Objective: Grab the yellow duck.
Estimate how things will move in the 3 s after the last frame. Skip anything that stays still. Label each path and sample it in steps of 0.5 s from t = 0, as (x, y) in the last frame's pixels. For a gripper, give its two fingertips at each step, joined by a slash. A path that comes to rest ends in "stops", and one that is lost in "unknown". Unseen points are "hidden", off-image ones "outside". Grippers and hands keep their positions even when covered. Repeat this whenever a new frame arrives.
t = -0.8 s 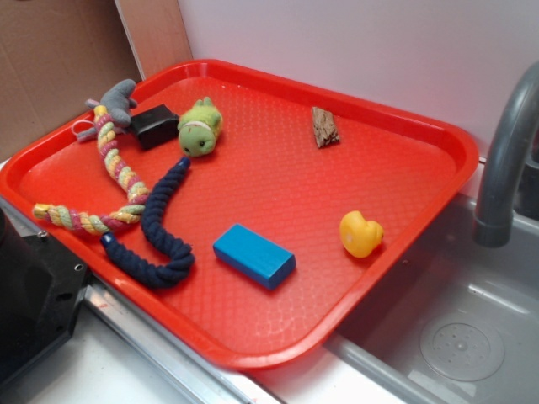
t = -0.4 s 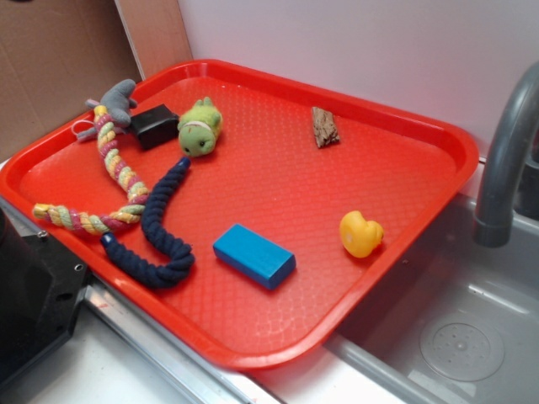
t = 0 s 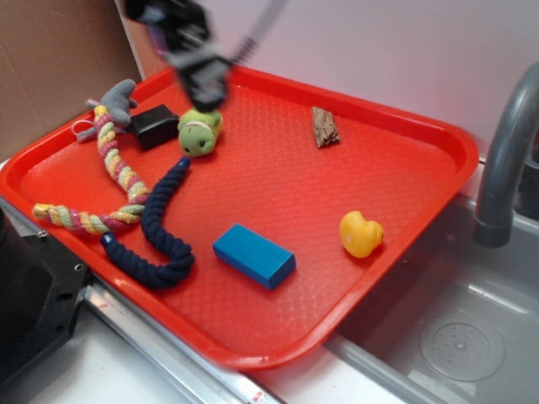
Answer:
yellow rubber duck: (360, 234) (360, 234) (360, 234) (360, 234) (360, 234) (345, 208) (336, 193)
robot gripper: (208, 108)/(221, 77) (266, 177)/(285, 127) (306, 230)/(332, 167) (319, 256)/(352, 194) (332, 283)/(371, 221) (318, 246)/(352, 201) (309, 224)/(341, 189)

